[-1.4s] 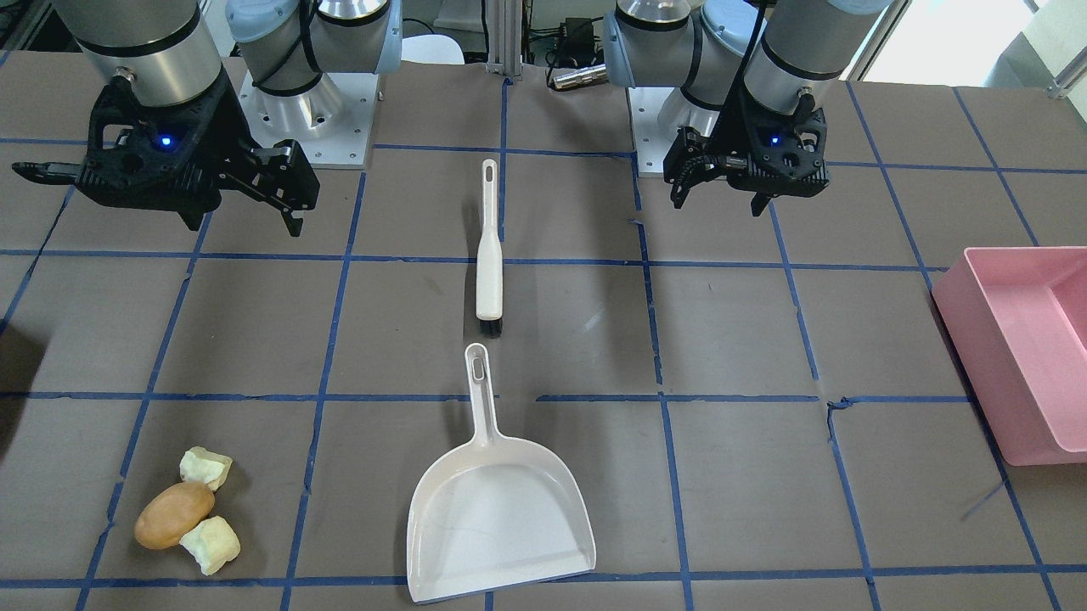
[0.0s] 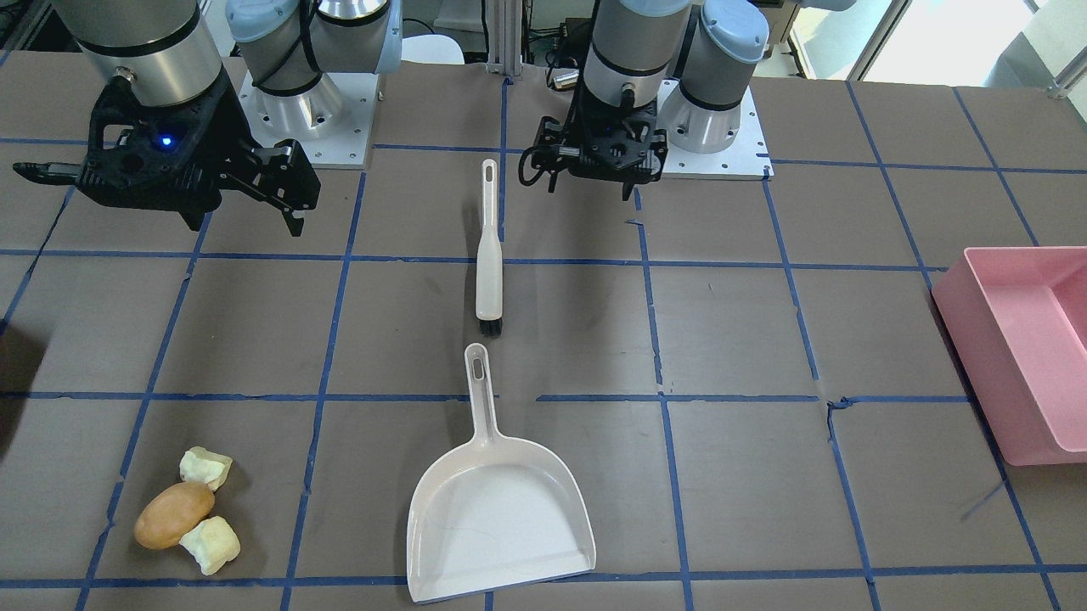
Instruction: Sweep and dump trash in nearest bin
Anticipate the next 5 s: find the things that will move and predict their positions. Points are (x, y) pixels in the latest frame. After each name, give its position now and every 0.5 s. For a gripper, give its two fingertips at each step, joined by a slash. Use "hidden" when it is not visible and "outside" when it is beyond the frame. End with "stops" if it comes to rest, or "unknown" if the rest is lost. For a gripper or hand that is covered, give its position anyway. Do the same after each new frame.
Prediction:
robot's left gripper: (624, 197)/(557, 190) (553, 217)/(491, 214) (519, 231)/(460, 227) (509, 234)/(453, 229) (516, 229)/(462, 224) (511, 222)/(458, 217) (513, 218)/(460, 212) (516, 211)/(464, 205) (516, 205)/(463, 200) stops

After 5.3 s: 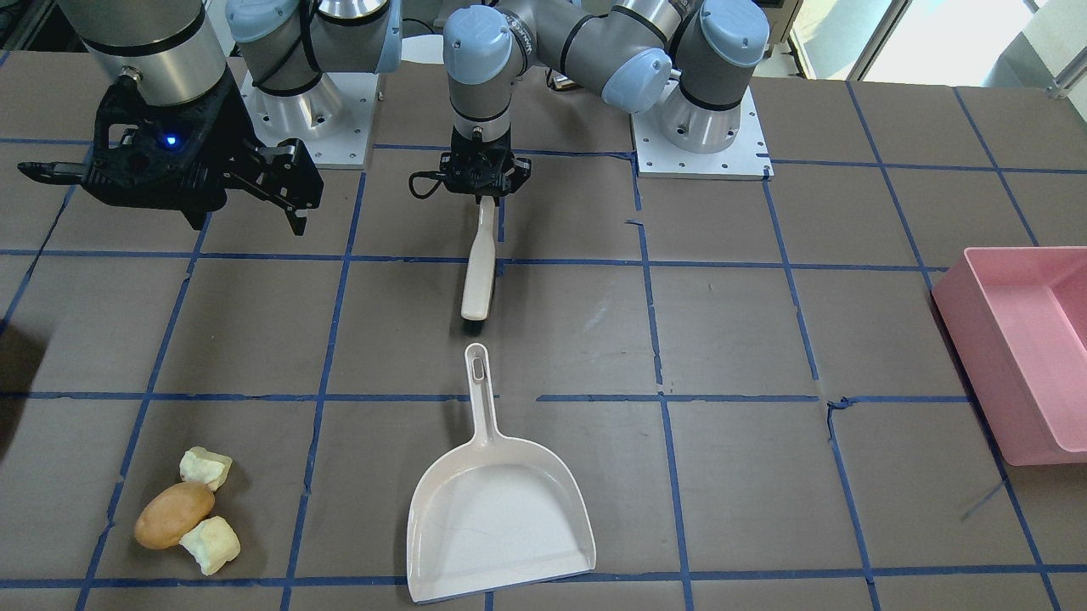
white hand brush with black bristles: (481, 253) (493, 239) (505, 224) (517, 210) (587, 266) (636, 291) (655, 296) (665, 298) (669, 298) (648, 294) (659, 295)
white plastic dustpan: (498, 504) (498, 504) (498, 504) (498, 504) (498, 504) (498, 504) (498, 504) (498, 504) (498, 504) (501, 504) (460, 509)
robot's left gripper: (496, 204)/(480, 203) (491, 202)/(480, 201) (500, 174)/(488, 173) (522, 151)/(509, 150) (587, 197)/(573, 197) (641, 221)/(627, 221) (652, 224)/(638, 224) (666, 224)/(652, 224) (689, 225)/(674, 223) stops
robot's right gripper: (300, 230)/(209, 225) (300, 230)/(209, 225) (323, 260)/(234, 259) (410, 338)/(332, 347) (490, 377)/(421, 392) (514, 374)/(451, 390) (507, 369)/(446, 383) (504, 377)/(447, 389) (503, 383)/(453, 394) (492, 387)/(468, 392) (482, 389)/(460, 394)

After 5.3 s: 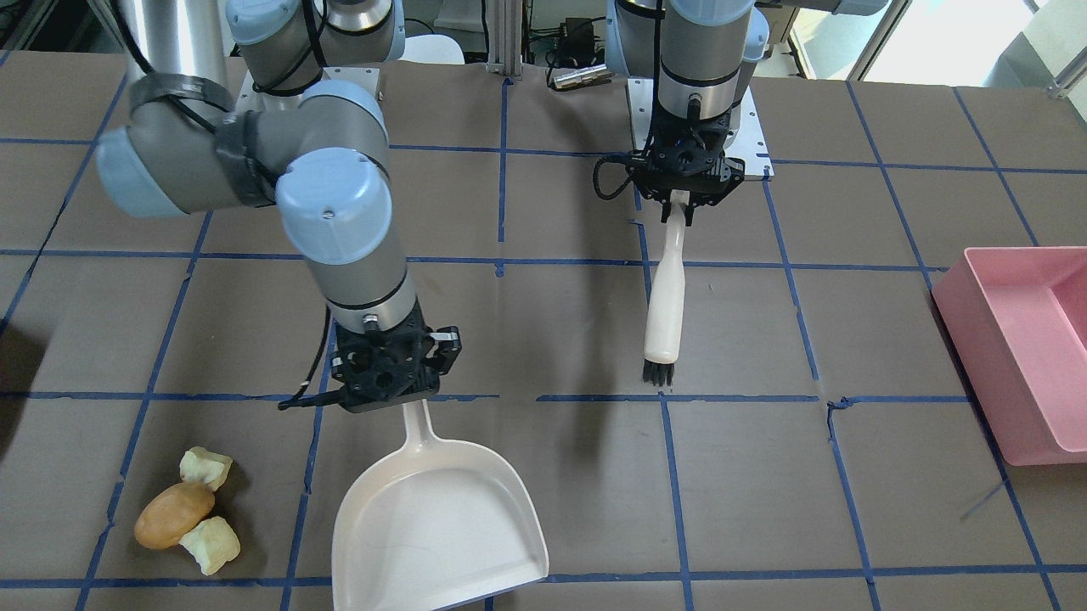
white hand brush with black bristles: (666, 295) (648, 291) (639, 297) (563, 349) (467, 414) (393, 472) (330, 479) (272, 463) (262, 464) (253, 465) (250, 470)
white plastic dustpan: (435, 513) (286, 508) (134, 498) (63, 479) (21, 462) (34, 486) (46, 492) (60, 489) (66, 488) (72, 487) (76, 487)
robot's left gripper: (682, 222)/(668, 221) (673, 222)/(659, 218) (657, 223)/(643, 221) (592, 266)/(577, 264) (492, 320)/(477, 318) (428, 378)/(412, 377) (358, 402)/(344, 401) (309, 384)/(295, 383) (299, 385)/(286, 383) (295, 389)/(281, 388) (286, 377)/(271, 374)
robot's right gripper: (428, 386)/(403, 392) (260, 384)/(232, 397) (45, 383)/(16, 403) outside outside outside outside outside outside outside outside

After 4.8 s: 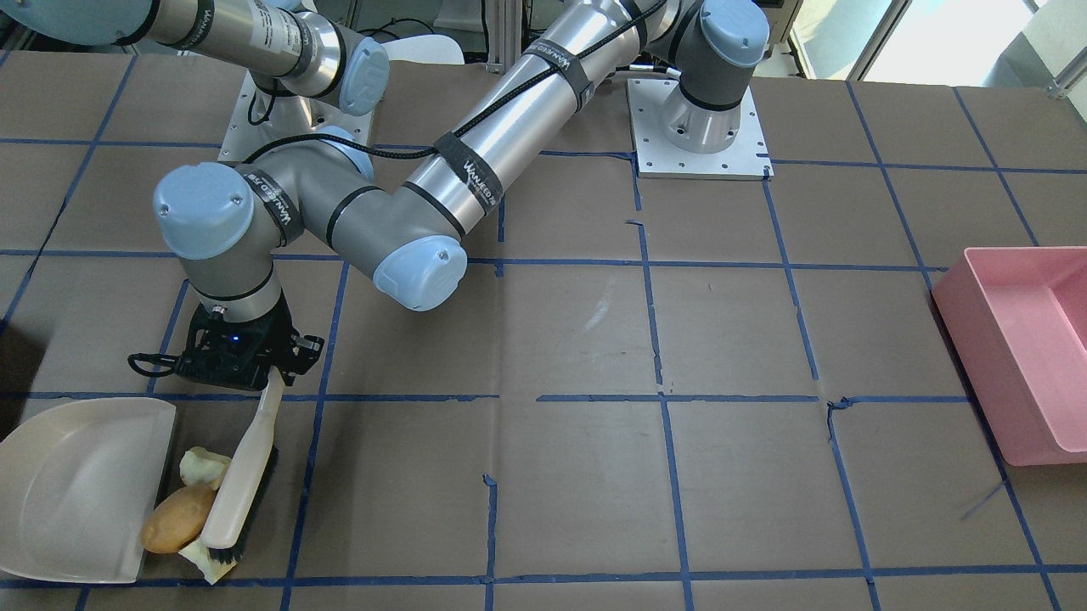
white hand brush with black bristles: (248, 465) (253, 476) (259, 483) (266, 489) (271, 494) (259, 479) (219, 449) (178, 418) (165, 417) (184, 455) (238, 504)
brown potato: (178, 518) (180, 518) (180, 518) (180, 518) (179, 517) (172, 514) (153, 514) (133, 514) (120, 515) stops
pale yellow bread chunk: (209, 555) (207, 553) (207, 553) (207, 553) (207, 553) (199, 550) (191, 549) (183, 547) stops
robot's left gripper: (289, 383)/(274, 381) (294, 387)/(279, 384) (304, 405)/(290, 402) (313, 413)/(299, 410) (314, 413)/(300, 410) (305, 402)/(291, 399) (282, 374)/(269, 371) (245, 348)/(231, 344) (211, 318)/(197, 313) (238, 361)/(224, 356) (285, 419)/(270, 416)

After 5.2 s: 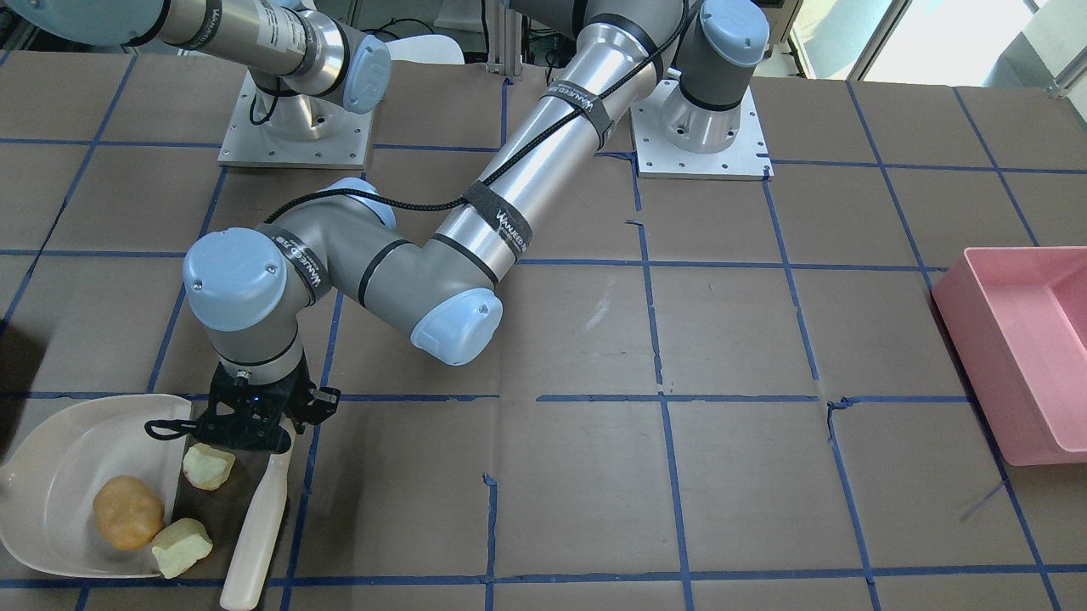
white hand brush with black bristles: (260, 523) (248, 496) (236, 470) (215, 447) (187, 429) (158, 410) (185, 395) (293, 386) (401, 376) (471, 316) (504, 278)
white plastic dustpan: (88, 485) (93, 486) (98, 487) (106, 487) (117, 488) (128, 488) (113, 476) (61, 446) (9, 416) hidden hidden
pale yellow bread chunk: (209, 465) (207, 464) (205, 464) (202, 461) (199, 458) (196, 454) (168, 444) (104, 427) (41, 409) hidden hidden
robot's left gripper: (296, 429)/(281, 427) (291, 424)/(276, 423) (273, 399)/(259, 398) (253, 370)/(239, 368) (227, 352)/(212, 349) (199, 335)/(184, 332) (219, 309)/(204, 304) (320, 321)/(304, 319) (413, 297)/(399, 297) (476, 233)/(463, 235) (496, 201)/(484, 202)

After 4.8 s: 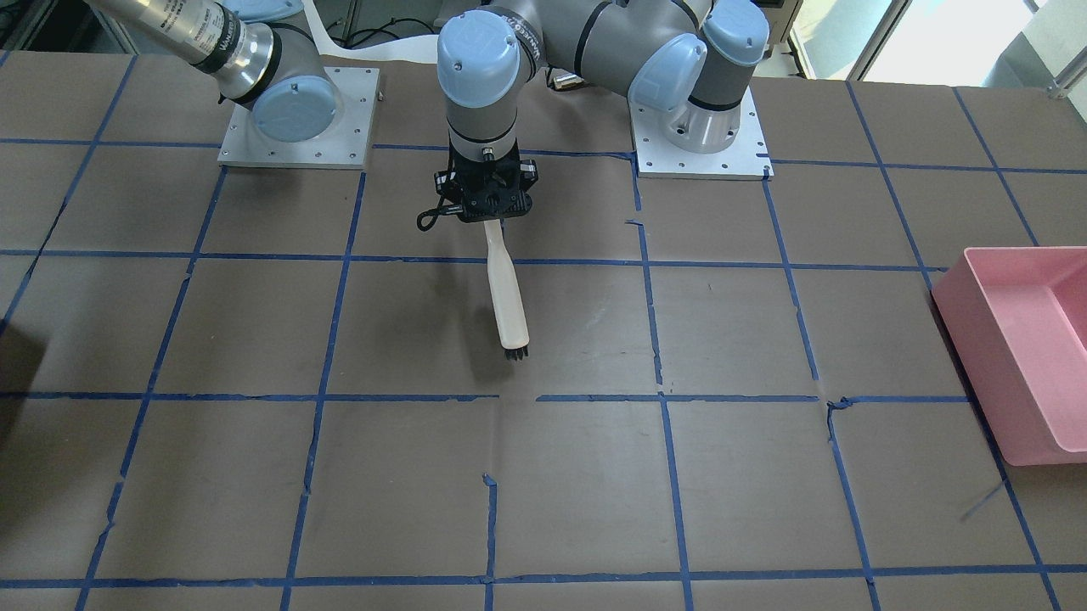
white hand brush with black bristles: (504, 282) (503, 275) (501, 267) (499, 260) (499, 262) stops
robot's left gripper: (494, 212)/(481, 214) (493, 194)/(481, 194) (497, 186)/(485, 186) (508, 199)/(497, 199) (510, 203)/(499, 202) stops

